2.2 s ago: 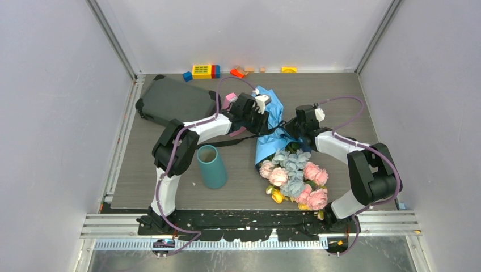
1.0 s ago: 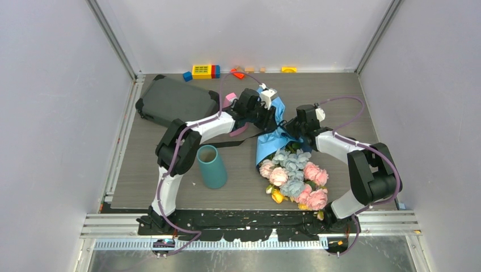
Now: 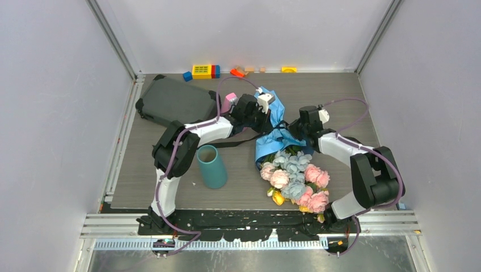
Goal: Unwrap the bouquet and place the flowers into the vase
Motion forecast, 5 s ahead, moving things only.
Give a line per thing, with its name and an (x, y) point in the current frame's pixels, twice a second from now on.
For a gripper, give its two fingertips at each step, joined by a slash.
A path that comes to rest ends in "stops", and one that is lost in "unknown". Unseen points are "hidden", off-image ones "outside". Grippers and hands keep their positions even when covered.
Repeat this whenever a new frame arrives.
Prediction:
robot's right gripper: (288, 127)/(288, 127) (290, 126)/(290, 126) (285, 121)/(287, 124) (279, 126)/(282, 130) (277, 127)/(278, 130) (278, 126)/(278, 126) stops

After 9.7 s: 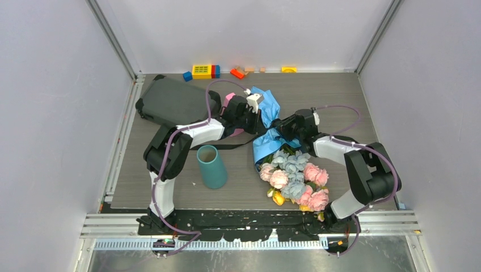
robot's left gripper: (265, 129)/(265, 129) (265, 129)/(265, 129) (263, 129)/(263, 129) (260, 130)/(260, 130) (259, 130)/(260, 131) (257, 126)/(263, 128) (263, 120)/(271, 124) (262, 125)/(269, 130) (264, 124)/(270, 128) stops
robot's right gripper: (275, 124)/(277, 128) (276, 125)/(276, 125) (284, 125)/(284, 125) (291, 128)/(291, 128) (296, 126)/(298, 129) (296, 122)/(303, 128) (284, 124)/(288, 129) (280, 122)/(284, 128) (279, 119)/(283, 125) (279, 121)/(281, 123) (282, 121)/(282, 121)

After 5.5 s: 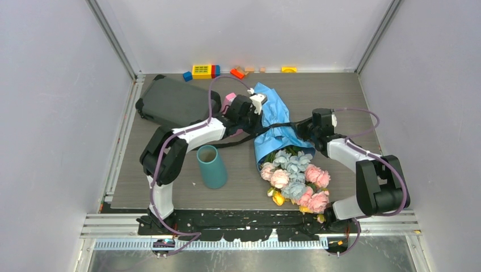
robot's left gripper: (262, 129)/(262, 129) (254, 131)/(254, 131) (252, 131)/(255, 132) (258, 120)/(266, 124) (260, 127)/(267, 130) (261, 129)/(265, 131) (261, 129)/(264, 131) (257, 133)/(258, 133) (248, 135)/(248, 135) (245, 133)/(252, 136) (254, 126)/(262, 130)
robot's right gripper: (292, 125)/(292, 125) (301, 127)/(301, 127) (306, 124)/(309, 130) (299, 122)/(302, 129) (285, 120)/(288, 128) (285, 118)/(287, 124) (287, 118)/(287, 118) (298, 121)/(298, 121) (308, 132)/(308, 132) (314, 129)/(317, 138) (309, 124)/(313, 135)

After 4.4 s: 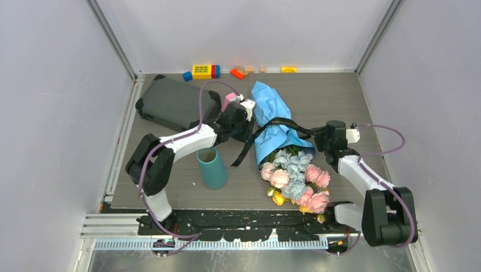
robot's left gripper: (244, 134)/(251, 136) (253, 126)/(261, 130) (256, 130)/(263, 134) (258, 132)/(261, 133) (253, 137)/(253, 137) (241, 137)/(241, 137) (234, 136)/(235, 136) (224, 129)/(235, 132) (252, 120)/(266, 126) (260, 126)/(273, 131) (262, 125)/(272, 130)
robot's right gripper: (313, 130)/(316, 138) (311, 125)/(315, 135) (292, 122)/(296, 133) (288, 118)/(291, 125) (296, 117)/(296, 117) (320, 127)/(320, 127) (329, 136)/(329, 140) (333, 121)/(337, 135) (294, 107)/(303, 116) (275, 112)/(289, 117) (273, 119)/(284, 121)

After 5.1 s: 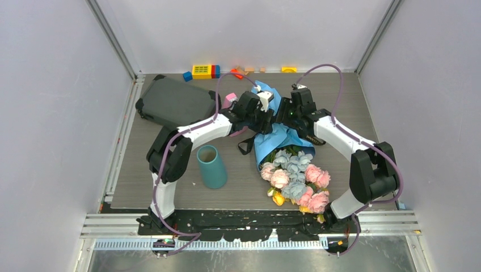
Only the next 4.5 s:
robot's left gripper: (263, 125)/(271, 129) (265, 124)/(270, 126) (267, 124)/(269, 125) (264, 125)/(264, 125) (248, 123)/(248, 123) (223, 133)/(223, 133) (199, 139)/(213, 138) (178, 122)/(199, 121) (167, 124)/(190, 124) (167, 124)/(190, 125)
robot's right gripper: (275, 119)/(285, 121) (278, 119)/(287, 121) (279, 117)/(286, 119) (287, 114)/(287, 114) (308, 109)/(308, 109) (341, 118)/(341, 118) (343, 118)/(353, 131) (304, 111)/(312, 126) (286, 111)/(292, 126) (284, 112)/(286, 120)

